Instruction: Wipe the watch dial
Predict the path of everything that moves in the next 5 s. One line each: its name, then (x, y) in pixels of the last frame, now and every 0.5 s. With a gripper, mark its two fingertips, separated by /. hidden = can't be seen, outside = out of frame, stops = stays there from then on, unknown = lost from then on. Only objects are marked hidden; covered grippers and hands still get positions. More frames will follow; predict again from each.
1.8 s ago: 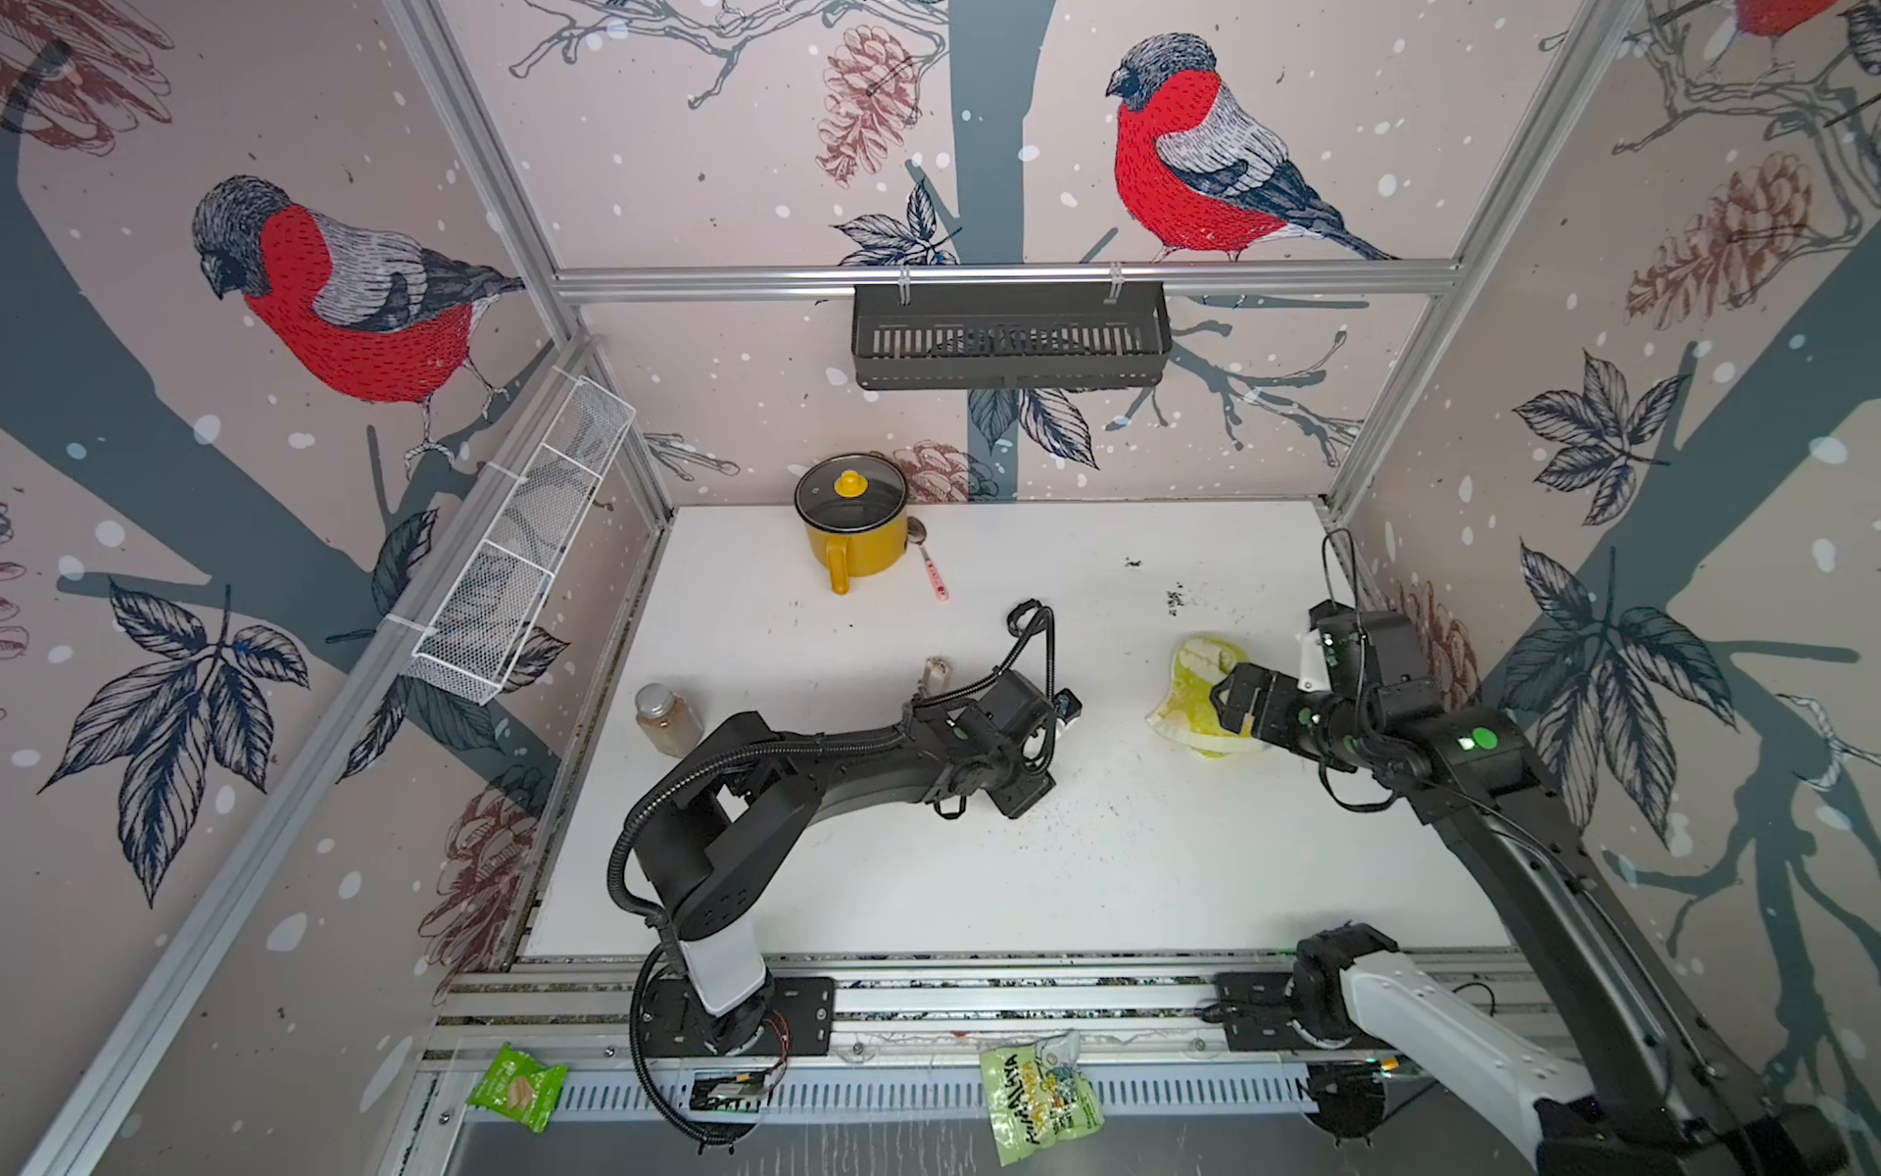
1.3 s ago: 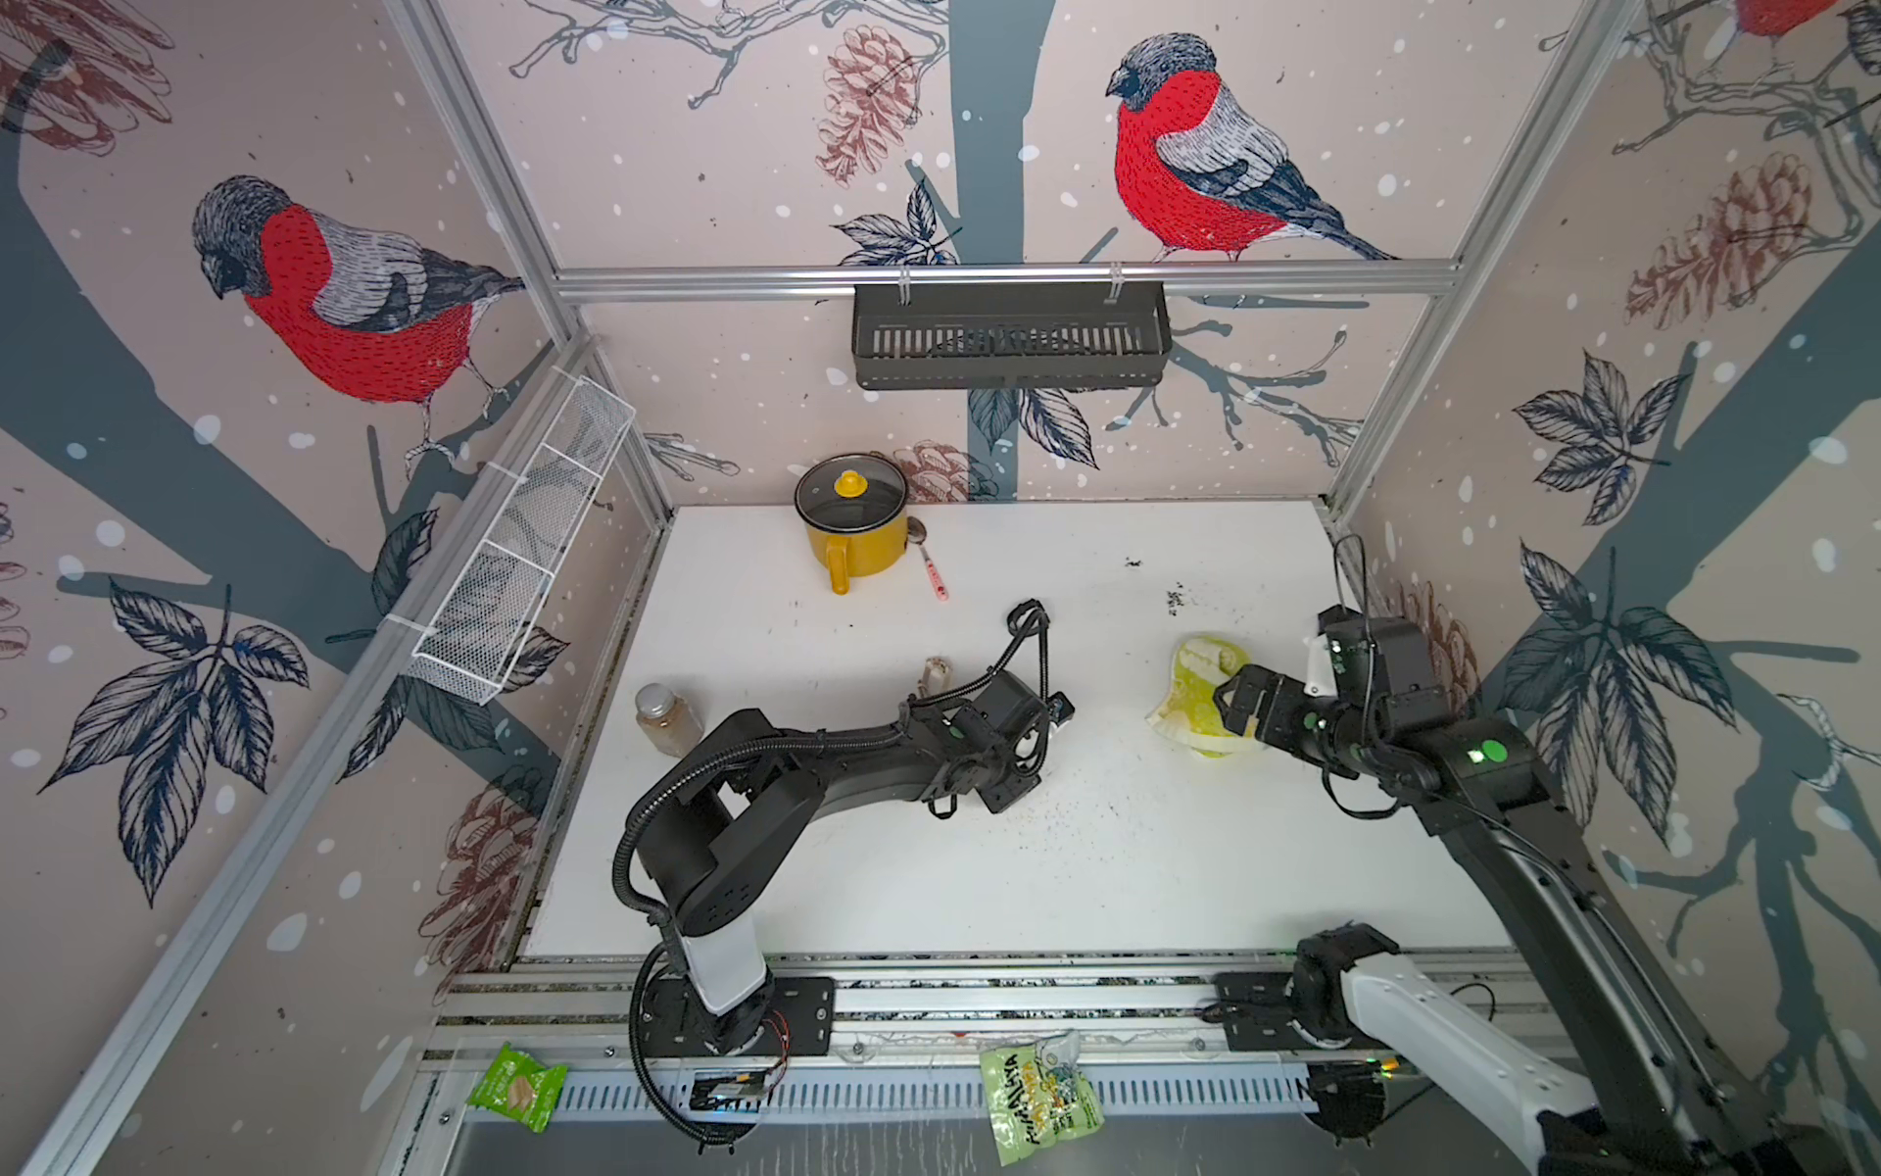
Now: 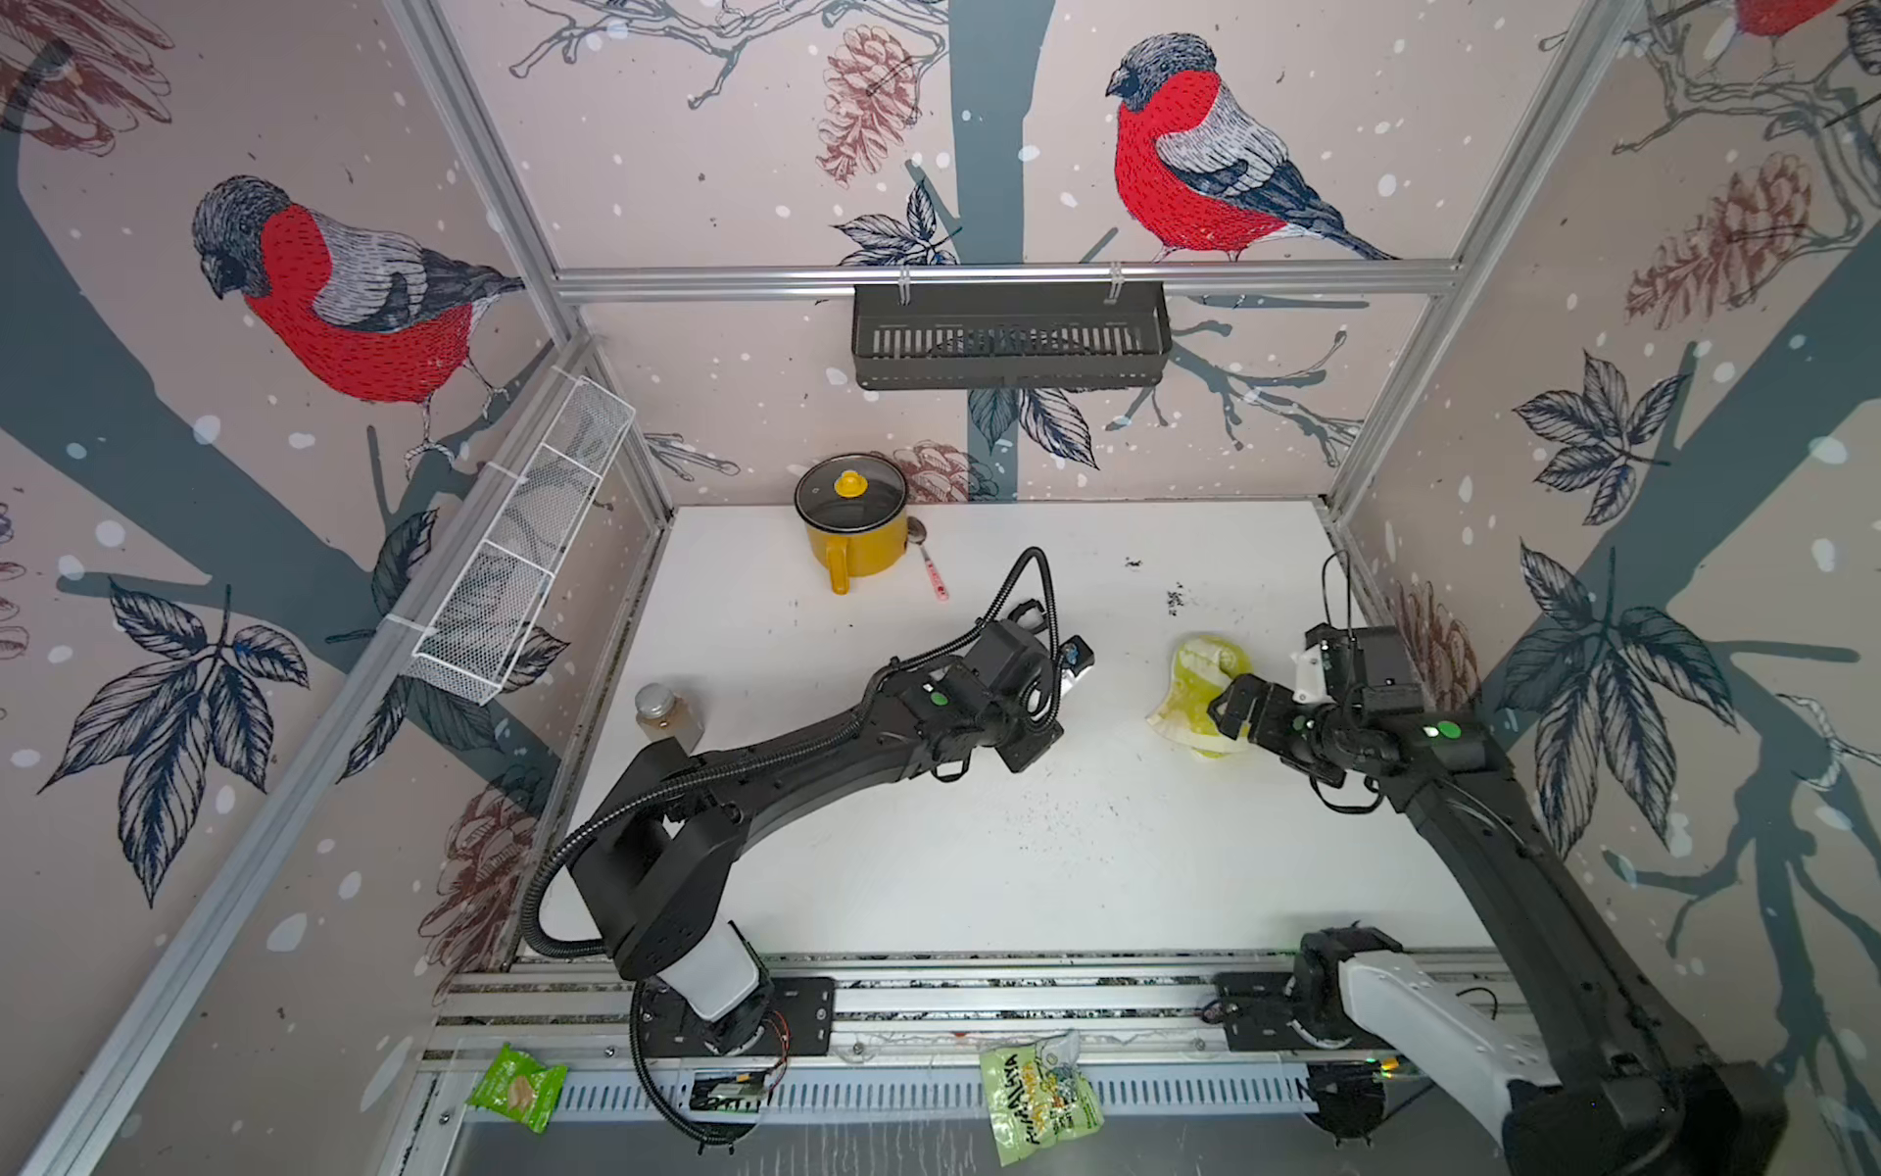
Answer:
yellow and white cloth: (1202, 697) (1202, 697) (1196, 690) (1152, 661) (1087, 620) (1074, 662) (1070, 674) (1073, 674) (1084, 667) (1109, 689) (1126, 736)
cream-strap wristwatch: hidden (1046, 706) (1031, 677) (1030, 655) (1046, 638) hidden hidden hidden (1049, 646) (1036, 668) (1024, 717)
left gripper: (1043, 709)/(1058, 723) (1035, 711)/(1049, 723) (1021, 683)/(1036, 694) (1024, 661)/(1038, 674) (1040, 647)/(1052, 661) (1038, 647)/(1050, 661) (1037, 658)/(1049, 673) (1037, 663)/(1049, 678) (1043, 650)/(1055, 665) (1031, 670)/(1044, 685) (1018, 721)/(1031, 735)
right gripper: (1208, 706)/(1223, 732) (1211, 685)/(1211, 714) (1203, 681)/(1200, 700) (1159, 655)/(1158, 666) (1093, 614)/(1093, 623) (1067, 651)/(1067, 660) (1064, 653)/(1064, 662) (1070, 656)/(1070, 664) (1090, 656)/(1090, 664) (1115, 684)/(1117, 693) (1130, 737)/(1133, 745)

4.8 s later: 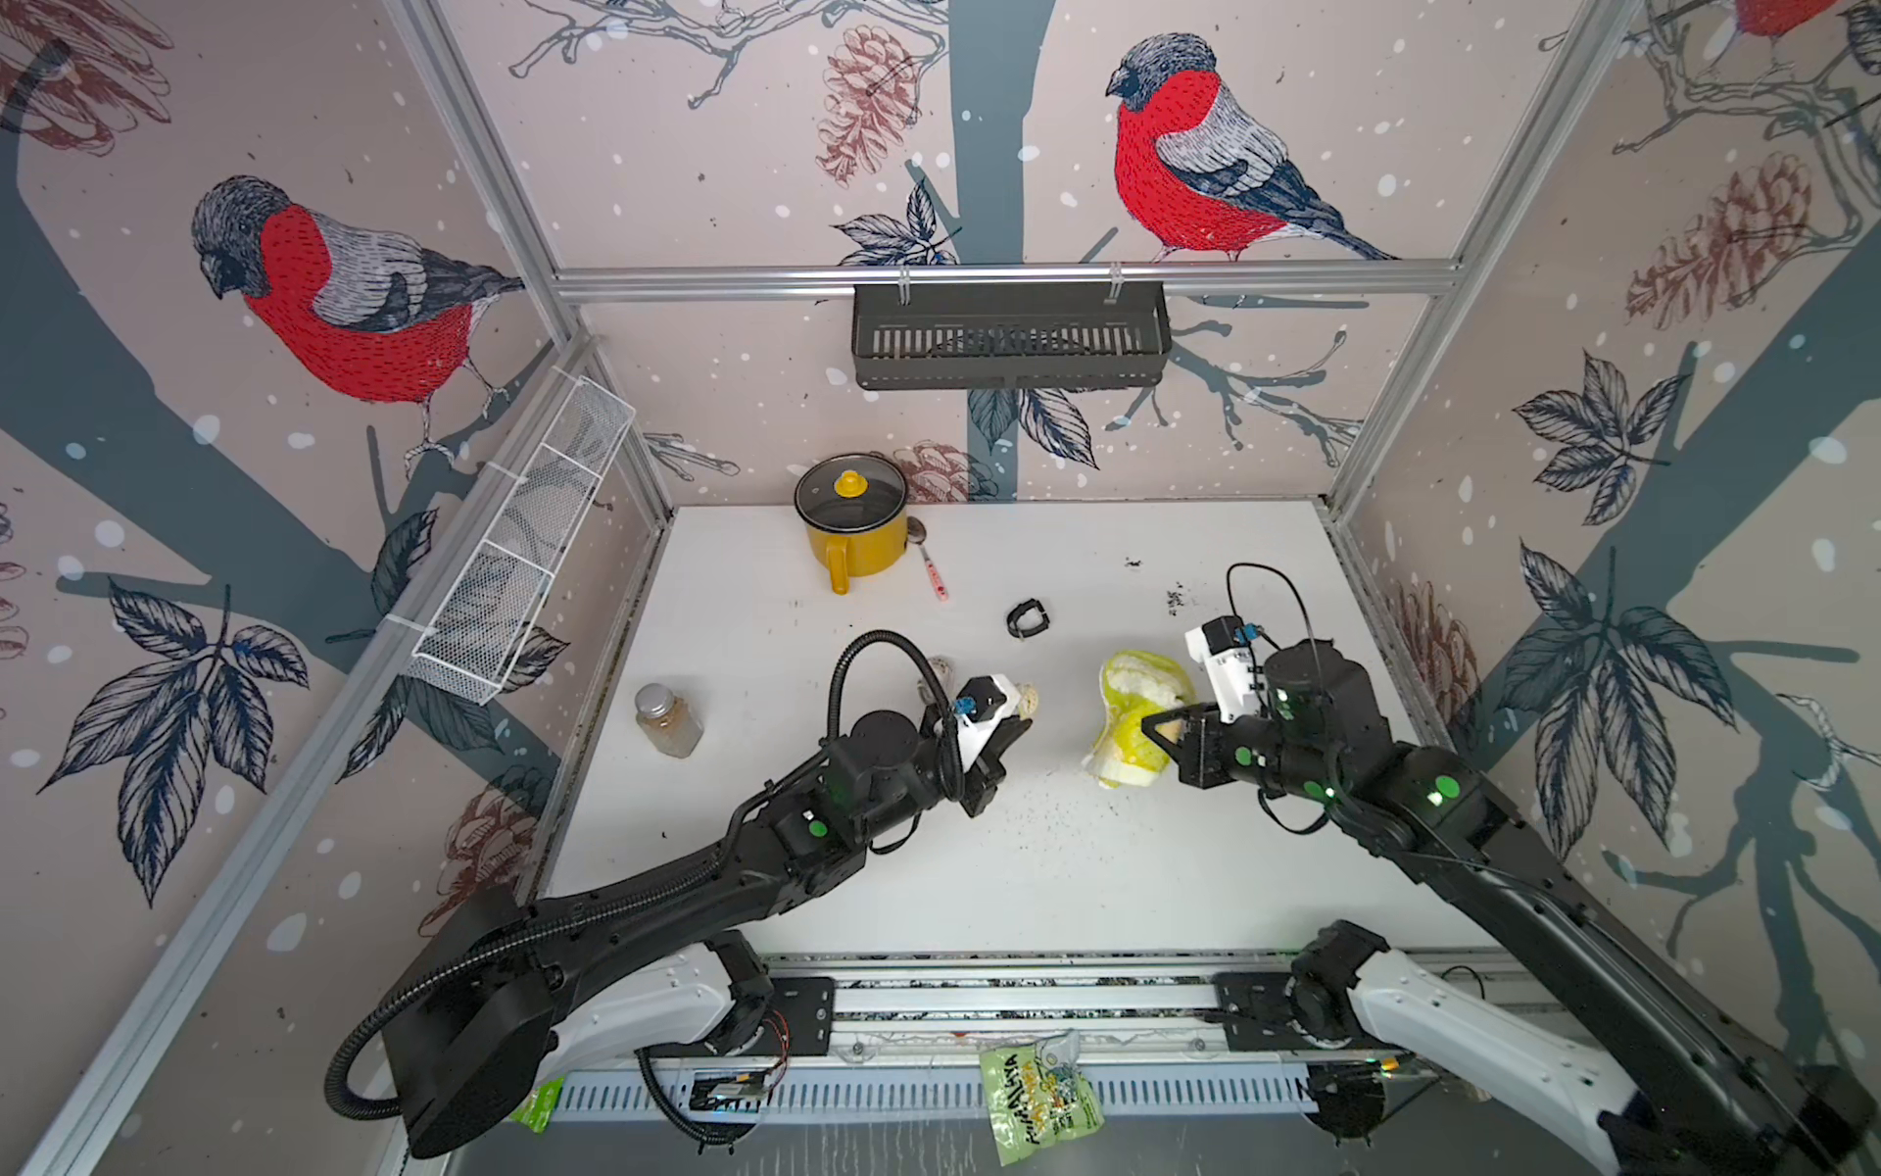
yellow and white cloth: (1137, 717) (1108, 762) (1074, 767) (1084, 758) (1076, 756) (1083, 768) (1070, 780) (1076, 770) (1098, 748) (1097, 745) (1073, 764)
cream-strap wristwatch: (1020, 706) (1030, 733) (1046, 749) (1041, 773) (1043, 769) (1036, 753) stops
left gripper: (1014, 709)/(1029, 723) (1024, 739)/(1036, 751) (1037, 754)/(1049, 769) (1035, 779)/(1047, 794) (1037, 775)/(1052, 790) (1035, 764)/(1047, 778) stops
right gripper: (1140, 720)/(1143, 729) (1114, 759)/(1117, 768) (1070, 772)/(1073, 780) (1073, 750)/(1076, 759) (1073, 756)/(1076, 765) (1083, 768)/(1086, 777) (1059, 774)/(1062, 783) (1063, 758)/(1066, 767) (1093, 744)/(1096, 752) (1096, 744)/(1099, 753) (1065, 756)/(1068, 764)

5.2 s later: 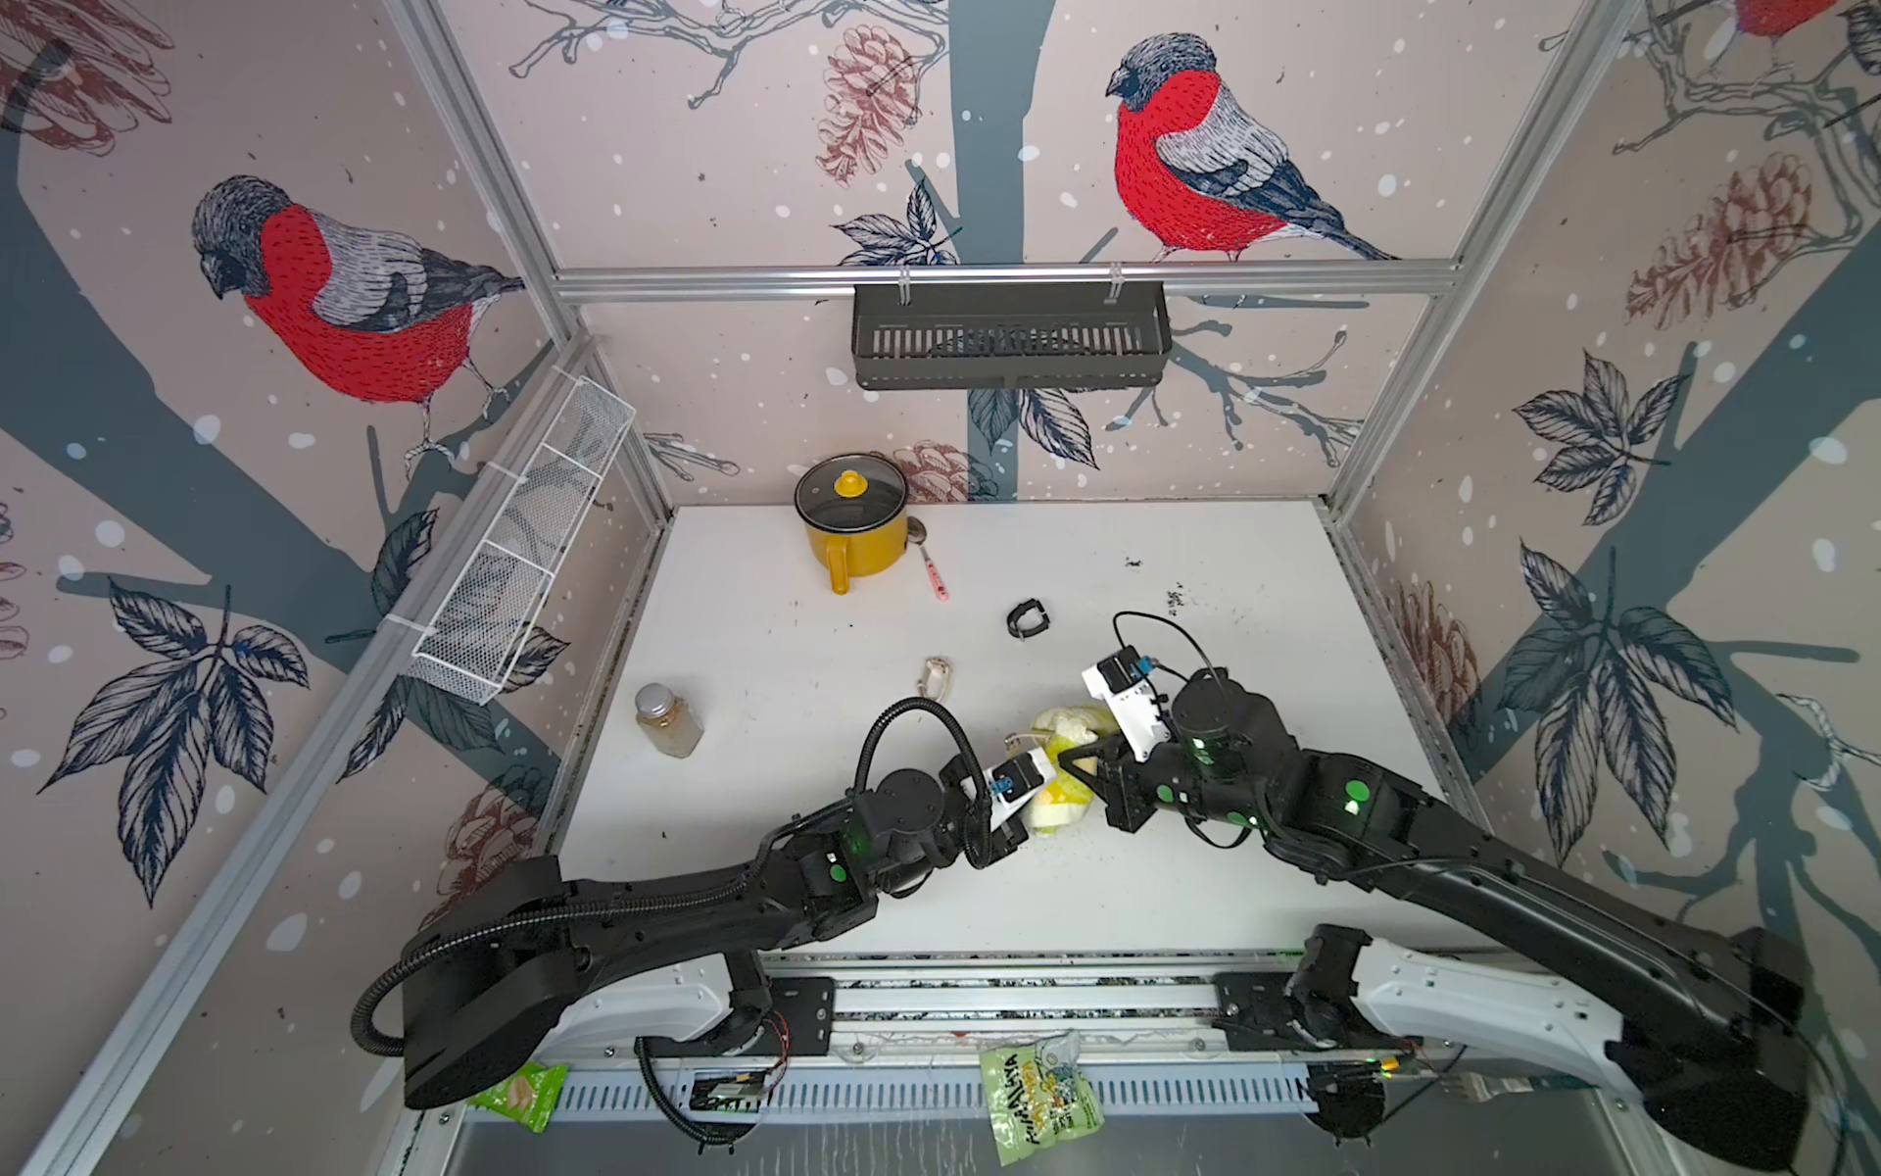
yellow and white cloth: (1070, 767) (1058, 767) (1087, 750) (1079, 760) (1066, 768) (1090, 749) (1156, 717) (1186, 717) (1190, 711) (1186, 696) (1182, 681)
left gripper: (1032, 761)/(1043, 776) (1023, 764)/(1035, 779) (1026, 759)/(1038, 773) (1030, 759)/(1042, 773) (1029, 760)/(1041, 774) (1027, 764)/(1039, 779) (1030, 767)/(1045, 781) (1041, 744)/(1056, 756) (1055, 707)/(1070, 722) stops
right gripper: (1058, 756)/(1061, 764) (1055, 750)/(1058, 759) (1087, 747)/(1090, 756) (1071, 755)/(1074, 764) (1062, 757)/(1065, 766) (1093, 741)/(1095, 750) (1159, 710)/(1159, 720) (1186, 703)/(1186, 715) (1193, 691)/(1193, 703) (1192, 679)/(1192, 690) (1190, 666)/(1190, 678)

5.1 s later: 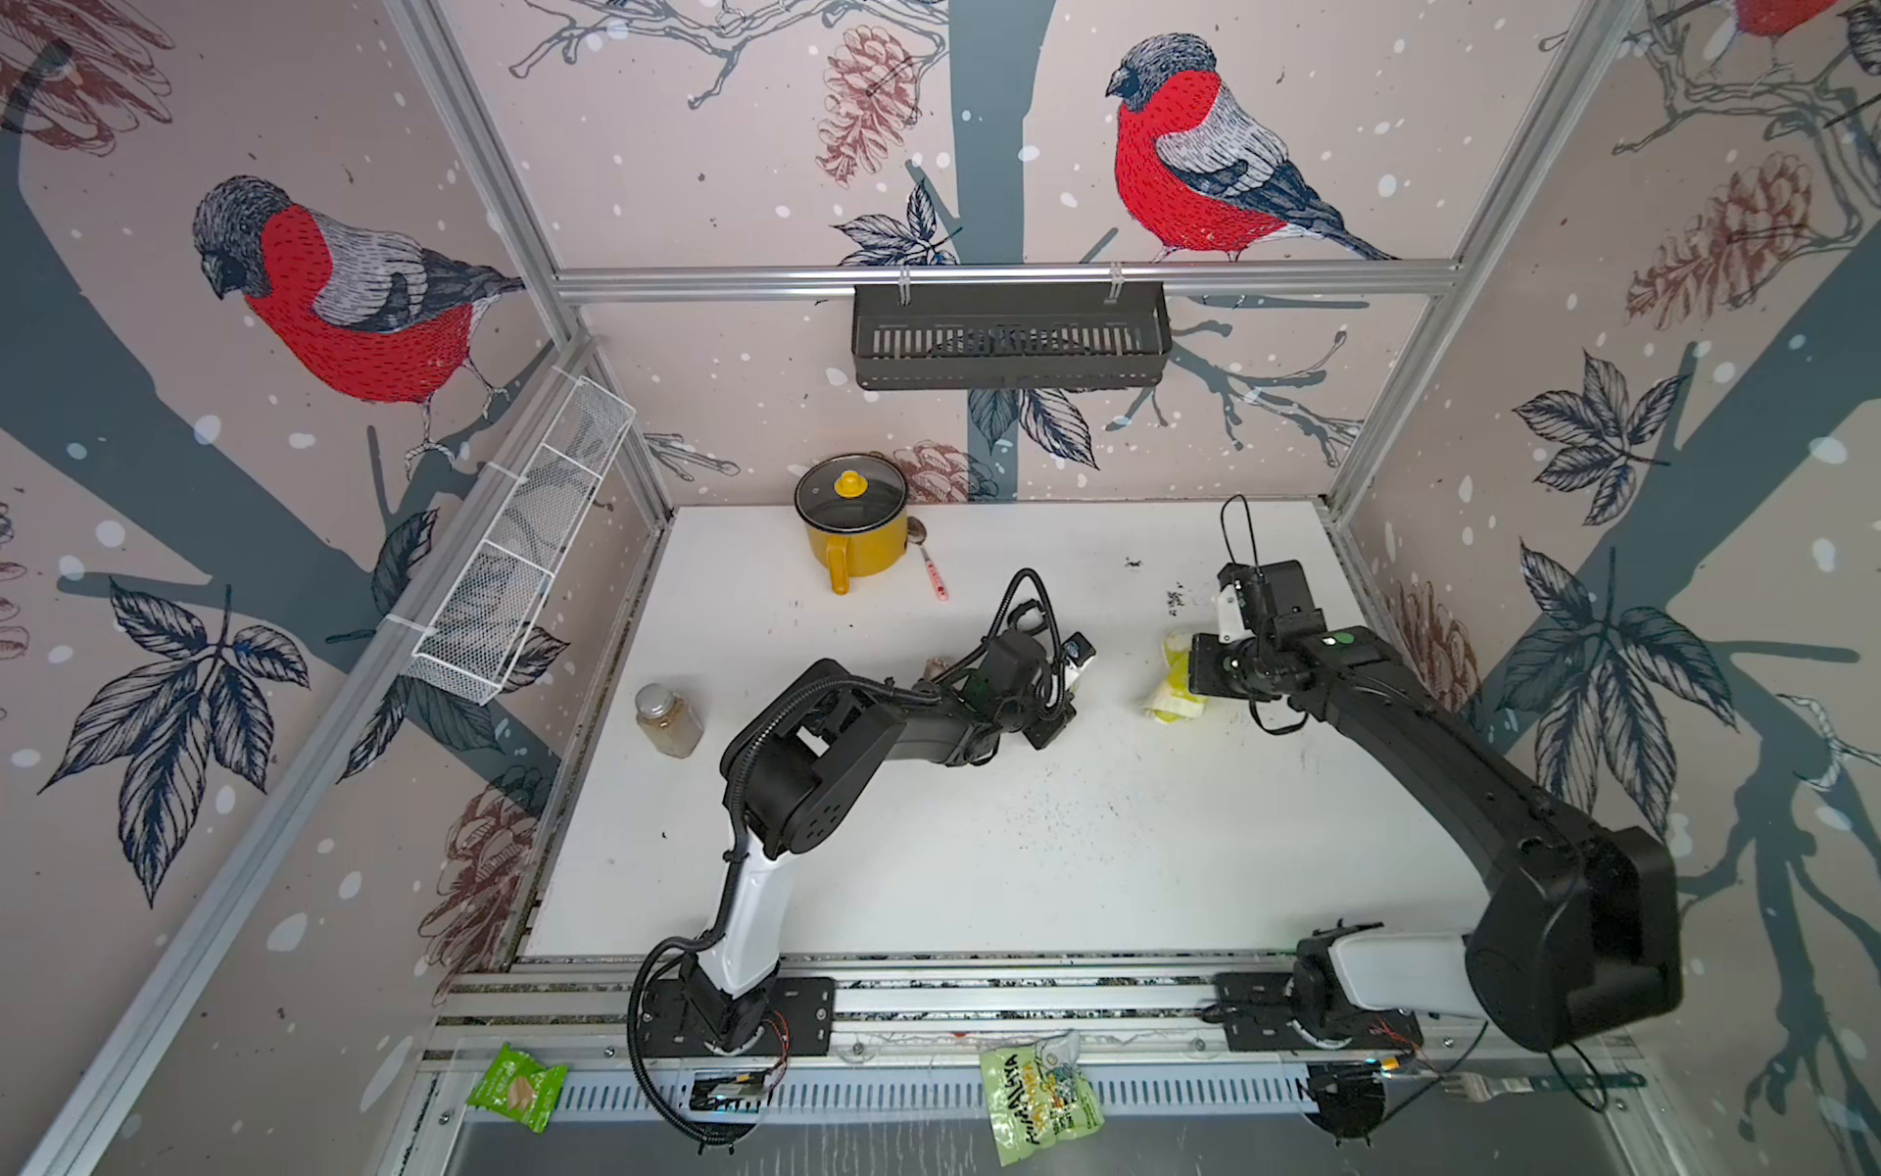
left gripper: (1058, 694)/(1073, 709) (1057, 691)/(1073, 708) (1053, 683)/(1073, 706) (1041, 675)/(1065, 706) (1027, 668)/(1053, 695) (952, 686)/(982, 694) (918, 670)/(947, 674) (941, 651)/(973, 659) (945, 657)/(974, 666) stops
right gripper: (1190, 664)/(1190, 676) (1190, 662)/(1190, 677) (1190, 656)/(1190, 679) (1189, 656)/(1190, 683) (1182, 658)/(1187, 688) (1141, 701)/(1150, 735) (1124, 725)/(1138, 766) (1136, 696)/(1142, 737) (1147, 694)/(1153, 734) stops

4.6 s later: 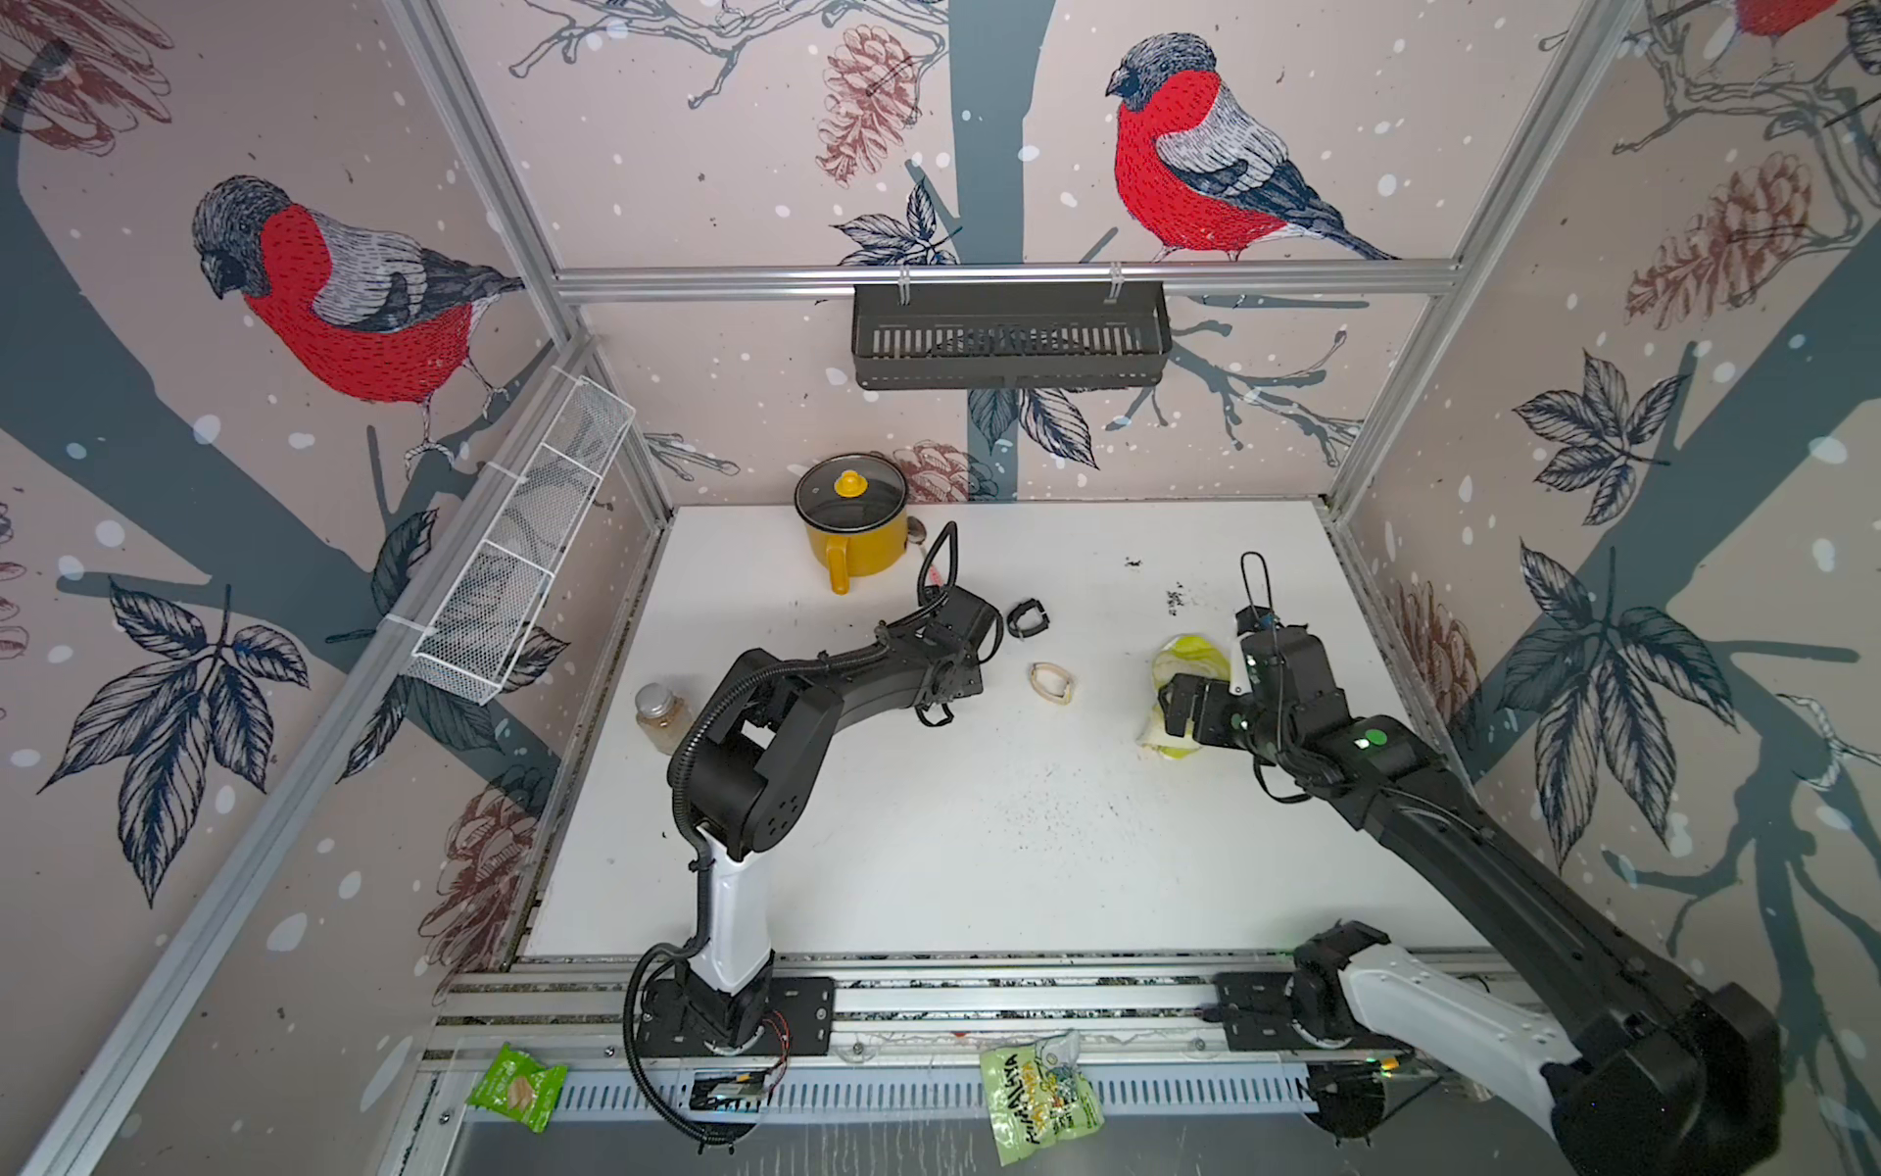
yellow and white cloth: (1184, 697) (1184, 697) (1184, 697) (1184, 697) (1184, 697) (1184, 697) (1179, 695) (1174, 706) (1152, 716) (1118, 728) (1084, 744)
rose-gold wristwatch: hidden hidden hidden hidden (979, 773) (986, 775) (992, 776) (992, 773) (991, 758) (999, 744) (1011, 734)
left gripper: (949, 664)/(976, 673) (954, 664)/(973, 673) (969, 679)/(985, 687) (965, 725)/(980, 734) (968, 768)/(981, 779) (982, 782)/(995, 794) (989, 782)/(1004, 794) (989, 779)/(1003, 792) (988, 764)/(1002, 777) (995, 750)/(1008, 764) (1004, 741)/(1016, 756)
right gripper: (1161, 691)/(1167, 729) (1158, 691)/(1167, 732) (1158, 696)/(1169, 737) (1154, 701)/(1164, 738) (1156, 701)/(1159, 734) (1172, 698)/(1170, 725) (1181, 699)/(1179, 715) (1180, 710)/(1179, 722) (1161, 717)/(1163, 727) (1130, 728)/(1133, 737) (1096, 742)/(1099, 751)

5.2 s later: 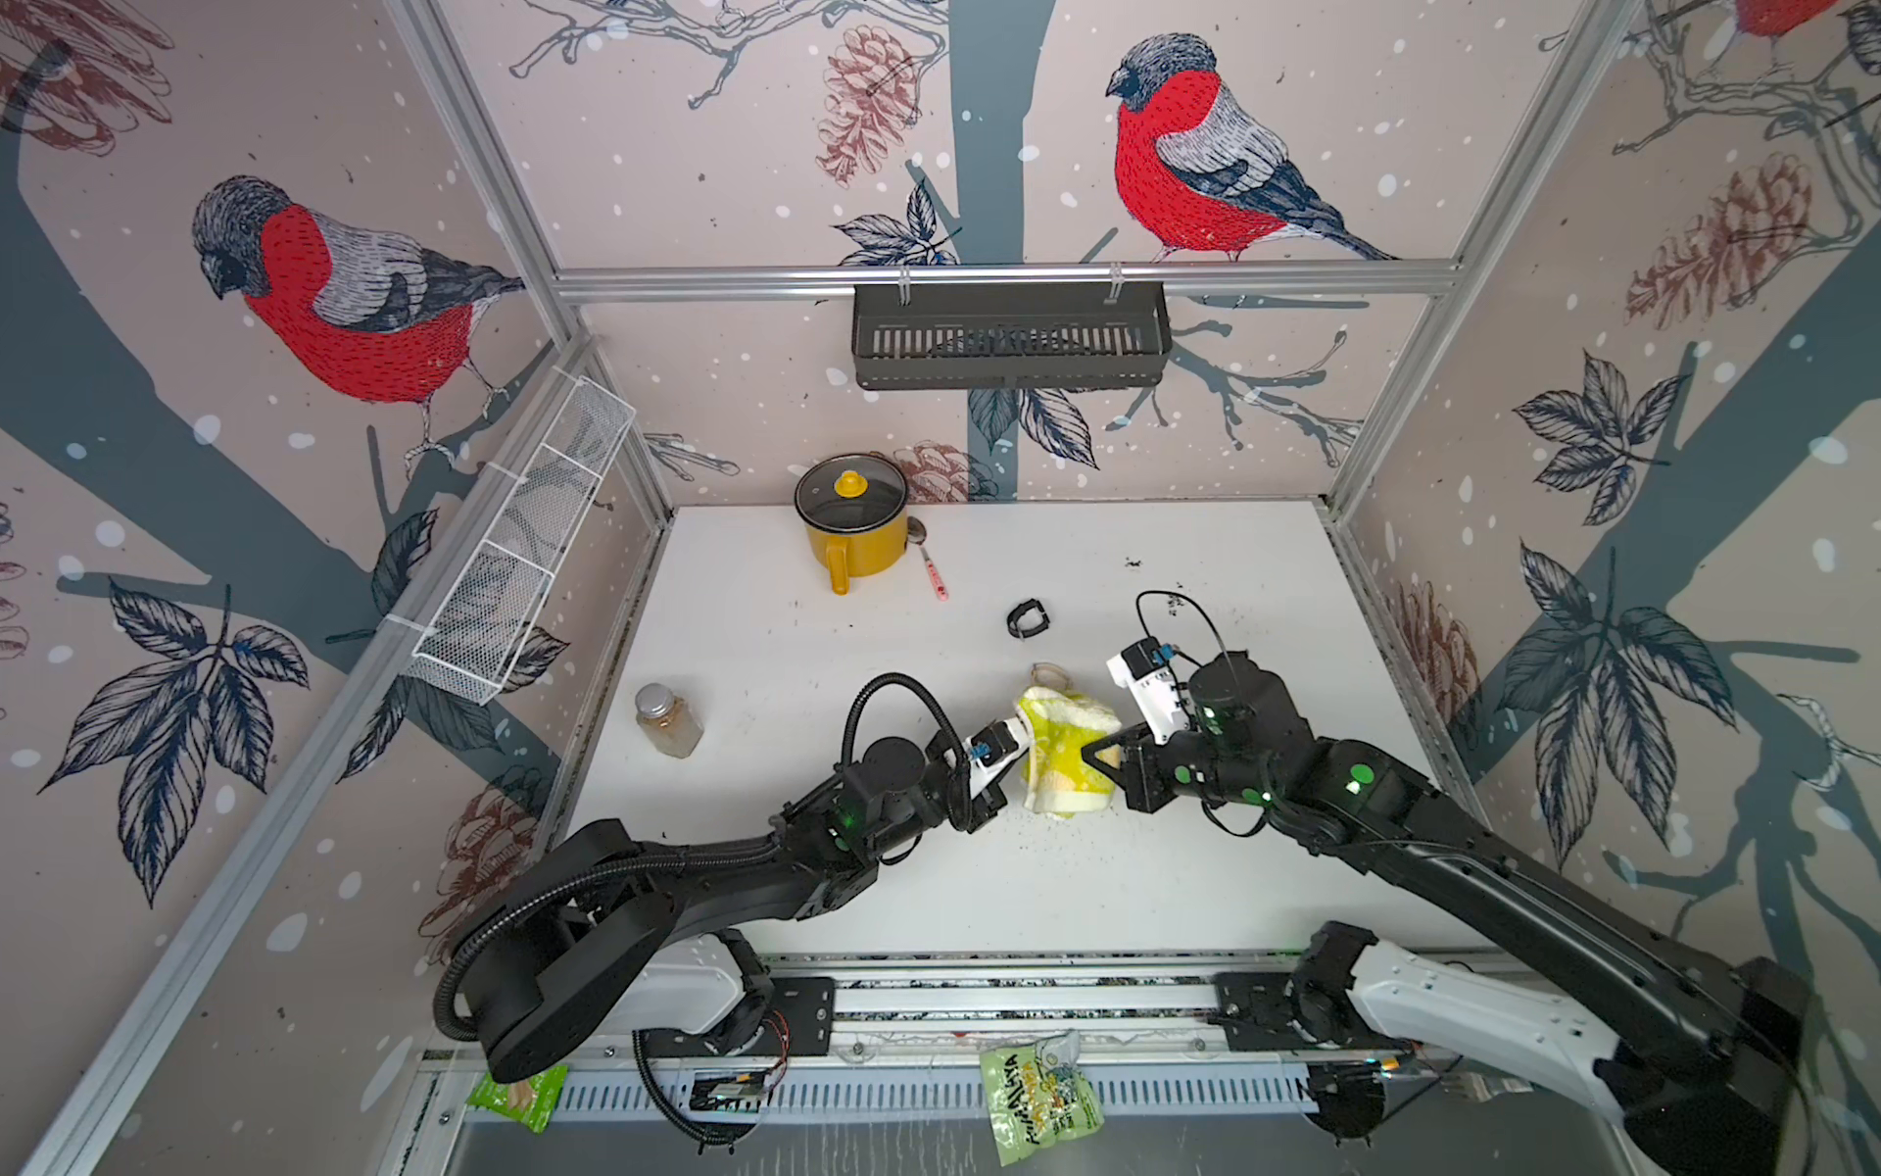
yellow and white cloth: (1070, 750) (1096, 738) (1052, 748) (1026, 756) (1025, 751) (1062, 731) (1036, 753) (1019, 759) (1002, 759) (1015, 757) (1029, 756)
rose-gold wristwatch: (1014, 729) (1005, 732) (1003, 738) (995, 748) (984, 752) (993, 747) (987, 747) (982, 756) (979, 764) (986, 759) (993, 753)
left gripper: (1008, 738)/(1020, 753) (996, 741)/(1008, 756) (996, 749)/(1008, 764) stops
right gripper: (1082, 747)/(1085, 756) (1102, 732)/(1105, 741) (1054, 738)/(1057, 747) (1024, 743)/(1027, 751) (1029, 733)/(1032, 742) (1068, 724)/(1071, 733) (1041, 741)/(1044, 750) (1008, 744)/(1011, 752) (1005, 741)/(1008, 750) (1018, 744)/(1021, 753) (1032, 747)/(1035, 756)

